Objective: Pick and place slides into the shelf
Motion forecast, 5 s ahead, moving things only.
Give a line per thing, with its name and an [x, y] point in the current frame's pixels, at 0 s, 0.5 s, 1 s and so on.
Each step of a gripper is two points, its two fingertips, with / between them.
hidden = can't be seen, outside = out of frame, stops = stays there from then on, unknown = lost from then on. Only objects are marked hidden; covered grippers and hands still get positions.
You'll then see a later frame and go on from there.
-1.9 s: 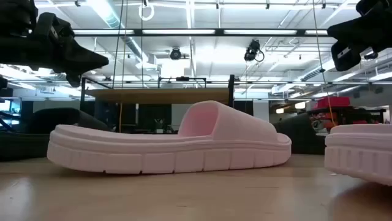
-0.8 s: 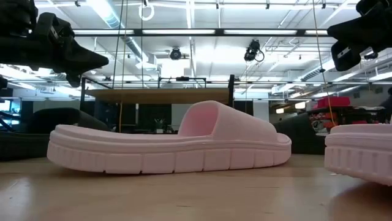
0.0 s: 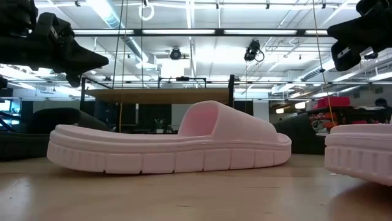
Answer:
robot's left gripper: [107, 61]/[107, 59] [107, 60]/[107, 59] [108, 49]/[107, 46] [107, 36]/[105, 32] outside [122, 9]/[119, 2] [145, 25]/[144, 19] [149, 33]/[148, 28] [149, 33]/[148, 28] [148, 35]/[147, 29] [145, 35]/[135, 28]
robot's right gripper: [328, 32]/[327, 32] [328, 32]/[327, 32] [328, 32]/[327, 32] [329, 32]/[328, 33] [330, 31]/[329, 32] outside outside [249, 12]/[248, 12] [234, 62]/[234, 63] [259, 96]/[259, 97] [260, 96]/[260, 98]

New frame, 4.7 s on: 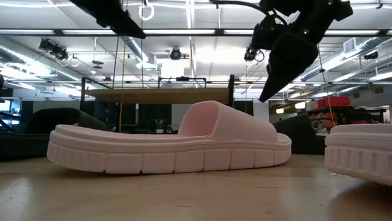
pink slide sandal: [170, 142] [170, 142] [170, 142] [170, 142] [173, 142] [182, 141] [194, 141] [201, 129] [193, 72] [174, 29] [198, 55]
robot's left gripper: [145, 35]/[142, 30] [145, 48]/[134, 42] [172, 65]/[155, 65] [195, 73]/[180, 76] [208, 105]/[194, 110] [216, 102]/[205, 106] [224, 121]/[215, 127] [226, 118]/[224, 119] [205, 44]/[206, 45] [169, 23]/[170, 23] [195, 52]/[196, 52]
robot's right gripper: [260, 102]/[260, 102] [258, 89]/[259, 92] [255, 78]/[257, 80] [255, 78]/[256, 80] stops

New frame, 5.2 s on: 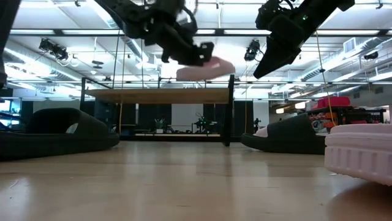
pink slide sandal: [206, 69] [202, 79] [196, 82] [197, 81] stops
robot's left gripper: [204, 64]/[205, 64] [200, 70]/[202, 70] [193, 74]/[195, 75] [194, 77]/[197, 77] [196, 66]/[203, 68] [192, 73]/[199, 76] [187, 63]/[193, 69] [187, 48]/[193, 54] [161, 17]/[166, 22] [157, 53]/[158, 53] [163, 79]/[163, 79]
robot's right gripper: [253, 77]/[255, 78] [254, 77]/[254, 78] [254, 77]/[254, 78] [254, 77]/[254, 78] [254, 77]/[254, 78] [254, 77]/[254, 78] [254, 77]/[254, 78] [245, 68]/[245, 70] [219, 75]/[219, 75] [221, 83]/[221, 83] [223, 87]/[223, 87]

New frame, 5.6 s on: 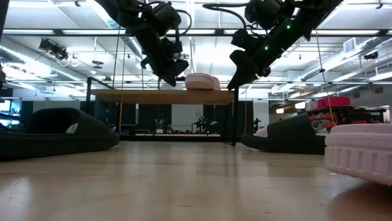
pink slide sandal: [203, 82] [203, 82] [203, 82] [206, 82] [209, 82] [209, 82] [209, 82] [212, 82] [215, 81] stops
robot's left gripper: [176, 84]/[176, 84] [177, 83]/[177, 83] [181, 83]/[181, 83] [192, 89]/[192, 89] [197, 89]/[197, 89] [198, 86]/[198, 86] [196, 87]/[196, 87] [200, 84]/[200, 84] [194, 86]/[194, 86] [177, 65]/[177, 65] [172, 64]/[172, 64]
robot's right gripper: [227, 89]/[227, 89] [227, 68]/[227, 68] [231, 56]/[231, 56] [233, 61]/[233, 61] [233, 61]/[234, 61] [233, 61]/[234, 61] [228, 59]/[228, 59] [228, 59]/[228, 59] [232, 61]/[232, 61] [287, 88]/[287, 88] [286, 90]/[286, 89]

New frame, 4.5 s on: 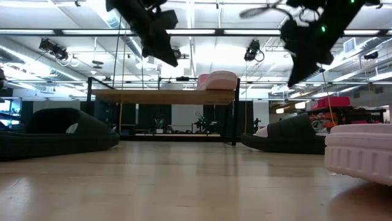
pink slide sandal: [285, 134] [285, 134] [285, 134] [285, 134] [285, 134] [285, 134] [285, 134] [285, 134] [285, 134] [294, 121] [290, 57]
robot's right gripper: [287, 88]/[287, 88] [286, 90]/[286, 89] [280, 115]/[280, 114] [278, 125]/[277, 117] [275, 127]/[274, 120] [291, 120]/[288, 111] [291, 110]/[295, 105] [284, 123]/[287, 118] [279, 129]/[283, 123] [289, 123]/[290, 123] [292, 71]/[292, 71]

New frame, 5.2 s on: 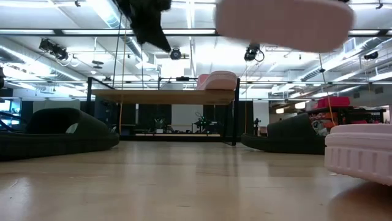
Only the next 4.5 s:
pink slide sandal: [284, 21] [204, 25] [175, 51] [183, 77] [183, 80] [183, 83] [183, 83] [183, 83] [190, 83] [190, 83]
robot's left gripper: [170, 49]/[170, 49] outside [134, 6]/[134, 5] [133, 8]/[133, 8] [131, 10]/[131, 10] [134, 26]/[134, 26] [151, 77]/[151, 77] [163, 93]/[163, 93] [174, 90]/[174, 90] [165, 70]/[165, 70]
robot's right gripper: [267, 30]/[267, 30] [203, 18]/[203, 18] [182, 55]/[183, 55] [192, 74]/[193, 74] [189, 76]/[193, 75] [180, 56]/[184, 56] outside outside outside [225, 31]/[225, 30]

